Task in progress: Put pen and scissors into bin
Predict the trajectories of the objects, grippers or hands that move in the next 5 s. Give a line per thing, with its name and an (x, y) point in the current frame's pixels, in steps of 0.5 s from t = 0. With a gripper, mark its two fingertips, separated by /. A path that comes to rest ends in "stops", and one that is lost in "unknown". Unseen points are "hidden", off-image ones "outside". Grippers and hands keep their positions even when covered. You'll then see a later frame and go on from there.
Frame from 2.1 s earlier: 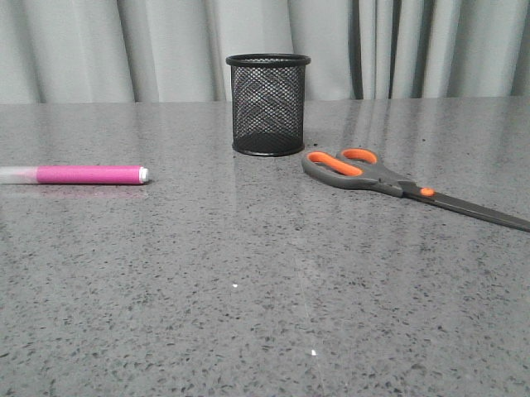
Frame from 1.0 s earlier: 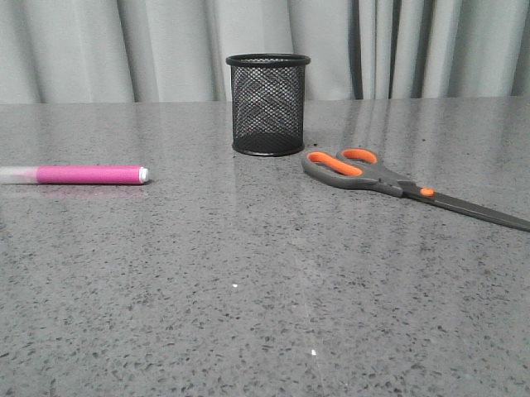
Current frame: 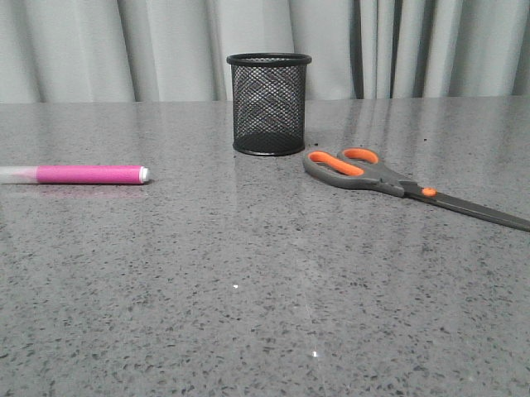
pink pen: (73, 175) (73, 175) (73, 175) (73, 175) (72, 174) (70, 170) hidden (269, 18) (279, 56) (276, 90) (276, 90)
robot's left gripper: outside outside outside (86, 127)/(87, 145) (116, 178)/(111, 198) (111, 184)/(109, 189) outside outside (328, 15)/(337, 16) outside outside

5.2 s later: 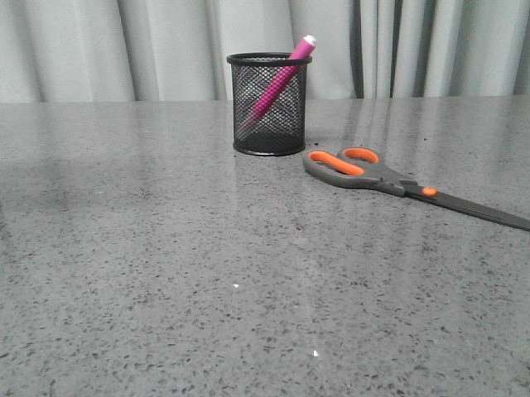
pink pen: (276, 90) (276, 90) (276, 90) (276, 90) (276, 90) (276, 90) (276, 90) (276, 90) (276, 90) (263, 87) (251, 85)
gray and orange scissors: (399, 184) (399, 184) (399, 184) (395, 136) (392, 89) (357, 38) (283, 5) (261, 18) (265, 32) (258, 35) (250, 38)
robot's right gripper: outside (435, 115)/(467, 103) (388, 179)/(417, 162) (386, 198)/(410, 181) (392, 192)/(404, 184) outside outside outside (249, 29)/(267, 26) (241, 18)/(260, 15) (229, 24)/(249, 21)

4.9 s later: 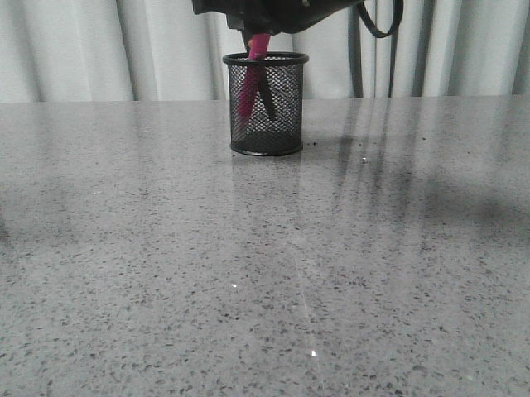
gray and orange scissors: (250, 35) (251, 50) (243, 61) stops
robot's right gripper: (228, 18)/(247, 15) (232, 42)/(252, 39) (225, 34)/(261, 29) outside outside stops

